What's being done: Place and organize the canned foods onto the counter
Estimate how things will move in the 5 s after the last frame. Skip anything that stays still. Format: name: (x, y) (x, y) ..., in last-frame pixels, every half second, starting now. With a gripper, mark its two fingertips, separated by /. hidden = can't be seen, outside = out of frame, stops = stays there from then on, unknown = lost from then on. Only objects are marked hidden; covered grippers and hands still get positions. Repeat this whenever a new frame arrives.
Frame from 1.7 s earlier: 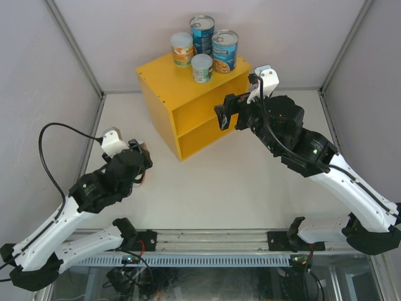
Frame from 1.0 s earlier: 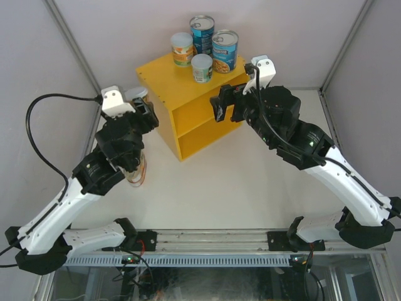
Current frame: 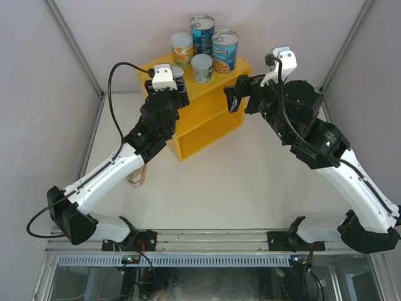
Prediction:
robot's left gripper: (165, 84)/(182, 83) (172, 83)/(189, 83) (173, 84)/(190, 84) (170, 89)/(192, 89) (170, 91)/(193, 91) (166, 83)/(191, 82) (155, 50)/(182, 47) (160, 47)/(185, 43) (163, 47)/(187, 46) (169, 48)/(192, 48) (171, 46)/(194, 45)
robot's right gripper: (226, 87)/(253, 82) (227, 91)/(253, 86) (227, 90)/(253, 85) (226, 91)/(252, 86) (229, 91)/(255, 86) (227, 93)/(252, 87) (226, 94)/(252, 88) (225, 93)/(250, 87) (220, 95)/(246, 88) (218, 97)/(243, 90) (217, 97)/(242, 90)

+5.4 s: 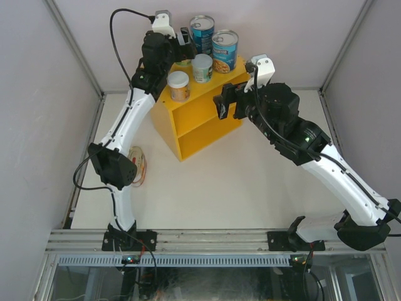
orange and green fruit can: (182, 50) (182, 49) (178, 52) (172, 55) (165, 59) (158, 63) (156, 65) stops
small green and white can: (202, 68) (202, 68) (202, 68) (202, 68) (202, 68) (201, 67) (199, 64) (199, 63) (197, 61) (189, 58) (185, 55)
robot's left gripper: (171, 44)/(193, 42) (172, 44)/(191, 42) (169, 47)/(187, 45) (162, 51)/(181, 49) (157, 54)/(175, 52) (149, 57)/(168, 55) (146, 59)/(165, 57) stops
robot's right gripper: (215, 98)/(239, 90) (214, 98)/(239, 90) (210, 98)/(234, 91) (210, 92)/(223, 88) (207, 84)/(215, 82) (205, 76)/(212, 75) (202, 73)/(208, 71) (208, 75)/(215, 74) (207, 69)/(214, 67) (200, 66)/(208, 65) (197, 64)/(204, 63)

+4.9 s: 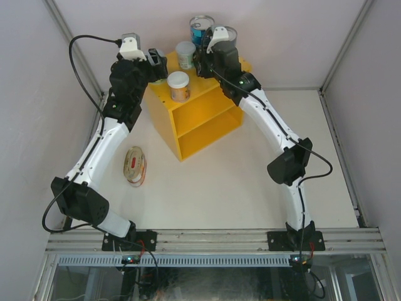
small orange can with white lid: (179, 87) (179, 87) (179, 87) (179, 87) (179, 87) (179, 87) (179, 87) (179, 87) (179, 87) (181, 83) (189, 76)
robot's right gripper: (197, 64)/(205, 63) (195, 68)/(202, 67) (187, 69)/(195, 68) (186, 62)/(193, 61) (186, 63)/(193, 62) (194, 58)/(205, 56) (189, 68)/(215, 61) (177, 92)/(201, 82) (174, 94)/(197, 85) (174, 91)/(195, 83) (189, 81)/(205, 76)

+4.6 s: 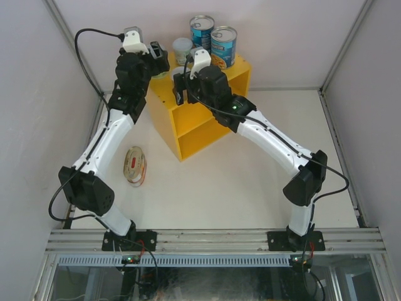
small orange can with white lid: (181, 82) (191, 74) (196, 68) stops
robot's left gripper: (147, 57)/(166, 53) (148, 54)/(167, 51) (148, 55)/(167, 51) (147, 57)/(166, 53) (148, 69)/(169, 65) (147, 69)/(169, 65) (144, 72)/(166, 68) (147, 78)/(171, 74) (130, 105)/(153, 98) (128, 148)/(149, 139) (120, 162)/(140, 149)
robot's right gripper: (176, 89)/(195, 82) (191, 79)/(207, 75) (189, 76)/(205, 72) (186, 74)/(206, 70) (186, 74)/(207, 70) (188, 78)/(210, 73) (190, 80)/(212, 75) (193, 85)/(216, 79) (199, 97)/(220, 91) (195, 95)/(208, 92) (188, 87)/(198, 85)

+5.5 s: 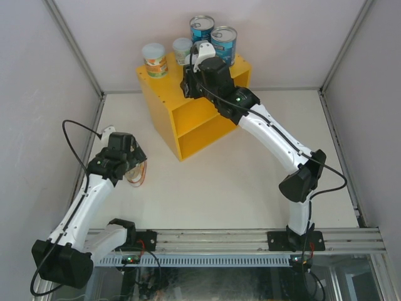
oval tin with red and white label: (135, 165) (135, 165) (135, 165) (135, 165) (135, 165) (135, 165) (135, 165) (134, 164) (132, 160) (129, 153) (133, 125)
robot's left gripper: (119, 168)/(139, 156) (119, 168)/(139, 157) (119, 169)/(139, 159) (121, 166)/(141, 158) (120, 166)/(141, 159) (123, 167)/(144, 161) (125, 168)/(145, 163) (126, 168)/(141, 165) (124, 169)/(140, 165) (119, 158)/(136, 153) (123, 132)/(140, 129)
robot's right gripper: (183, 84)/(192, 82) (186, 81)/(195, 79) (186, 78)/(195, 76) (184, 79)/(196, 76) (183, 79)/(195, 76) (185, 80)/(198, 77) (186, 80)/(199, 77) (185, 83)/(198, 80) (186, 86)/(199, 82) (190, 90)/(204, 86) (190, 98)/(204, 94)

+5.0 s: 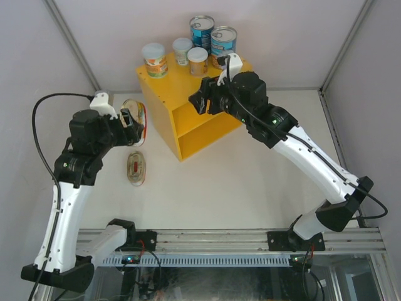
oval tin with red and white label: (133, 122) (146, 117) (159, 112) (163, 116) (163, 115) (163, 111) (161, 106) (162, 100) (164, 90) stops
robot's left gripper: (124, 128)/(142, 126) (140, 115)/(158, 119) (148, 113)/(165, 119) (153, 115)/(170, 124) (152, 115)/(169, 124) (151, 109)/(169, 118) (142, 92)/(165, 99) (137, 87)/(159, 91) (138, 100)/(161, 103) (142, 104)/(164, 108) (143, 107)/(164, 110)
robot's right gripper: (189, 99)/(203, 95) (172, 110)/(188, 107) (168, 109)/(184, 107) (163, 108)/(180, 108) (159, 108)/(172, 109) (161, 101)/(168, 104) (160, 94)/(167, 98) (165, 87)/(172, 92) (166, 80)/(172, 87) (167, 79)/(173, 85) (169, 76)/(175, 83)

